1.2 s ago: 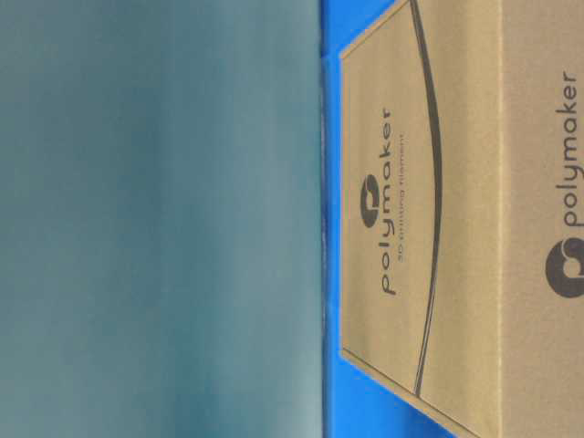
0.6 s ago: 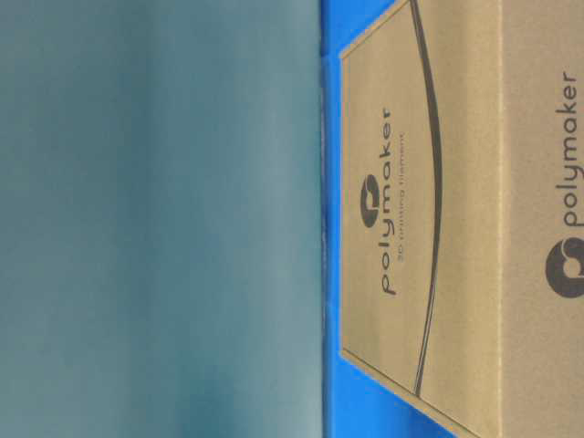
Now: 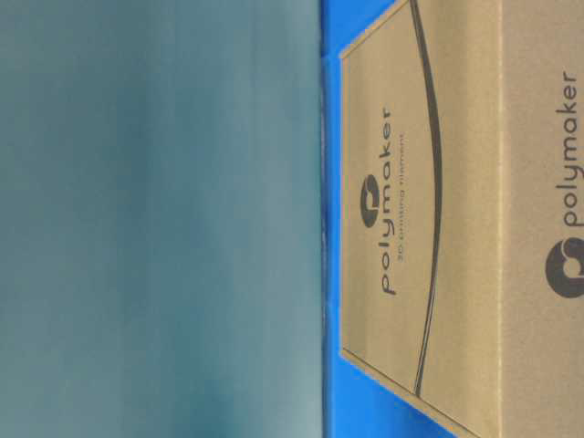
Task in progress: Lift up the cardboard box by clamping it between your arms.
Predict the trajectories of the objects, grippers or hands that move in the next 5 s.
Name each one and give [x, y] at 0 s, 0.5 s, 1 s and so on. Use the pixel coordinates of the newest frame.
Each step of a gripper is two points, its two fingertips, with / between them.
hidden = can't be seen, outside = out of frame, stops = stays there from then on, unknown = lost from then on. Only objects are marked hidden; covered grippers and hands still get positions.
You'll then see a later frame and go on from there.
brown Polymaker cardboard box: [476, 212] [476, 212] [476, 212] [476, 213] [476, 215] [463, 216] [376, 215] [197, 211] [19, 206] [15, 206] [39, 207]
left gripper: outside outside outside outside [440, 391]/[474, 429] [418, 393]/[451, 431] [380, 398]/[409, 435] outside outside outside outside
right gripper: outside outside outside outside [443, 24]/[474, 2] [423, 22]/[454, 2] [387, 20]/[416, 1] outside outside outside outside

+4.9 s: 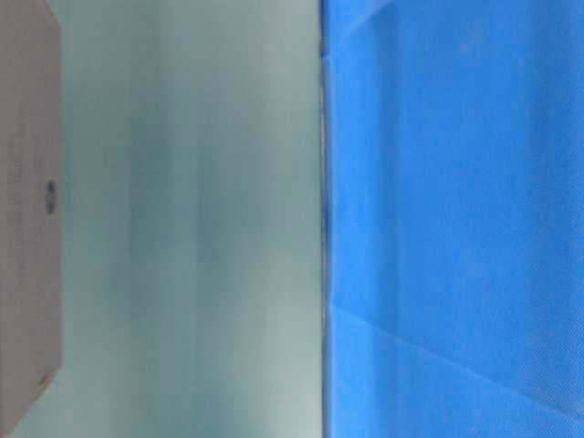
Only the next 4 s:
brown Polymaker cardboard box: [16, 206] [145, 209] [273, 212] [402, 215] [449, 211] [469, 213] [476, 216] stops
left gripper: outside outside outside [358, 397]/[385, 433] [399, 389]/[429, 425] [429, 393]/[462, 429] [440, 395]/[474, 432] outside outside
right gripper: outside outside outside [354, 25]/[381, 2] [402, 20]/[432, 1] [431, 23]/[462, 1] [442, 26]/[474, 2] outside outside

